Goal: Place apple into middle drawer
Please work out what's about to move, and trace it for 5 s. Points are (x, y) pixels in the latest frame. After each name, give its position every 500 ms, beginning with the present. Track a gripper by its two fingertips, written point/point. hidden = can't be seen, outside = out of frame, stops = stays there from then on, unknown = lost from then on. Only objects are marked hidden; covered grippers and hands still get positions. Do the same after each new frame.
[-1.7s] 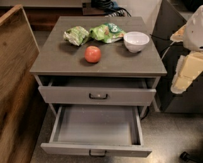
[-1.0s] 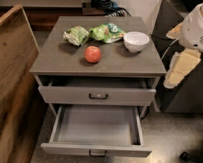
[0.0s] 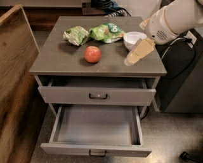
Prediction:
red apple: (93, 54) (93, 54) (93, 54) (93, 54) (93, 54) (93, 54) (93, 54) (93, 53) (98, 50) (100, 54) (102, 57)
robot gripper: (128, 63)/(140, 25) (124, 61)/(137, 25) (117, 61)/(131, 26) (108, 62)/(123, 29) (97, 63)/(111, 33) (91, 65)/(104, 38) (86, 67)/(96, 43) (86, 63)/(93, 46) (93, 58)/(97, 45) (96, 62)/(100, 48) (99, 66)/(103, 51)

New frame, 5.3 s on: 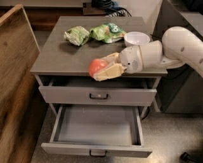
red apple: (99, 69) (93, 94) (92, 122) (92, 132) (92, 133) (98, 135) (105, 137) (106, 132) (107, 127) (108, 125) (108, 123)
robot gripper: (96, 77)/(98, 62) (91, 102)/(93, 87) (88, 131)/(91, 116) (88, 141)/(92, 126) (87, 141)/(91, 127) (93, 142)/(98, 129) (99, 143)/(104, 131) (100, 136)/(104, 127) (101, 130)/(105, 123) (102, 127)/(106, 121) (103, 126)/(106, 120)

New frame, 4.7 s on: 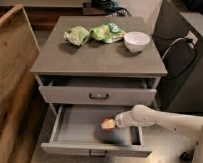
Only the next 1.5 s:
red apple: (108, 124) (109, 123) (110, 127) (111, 131)

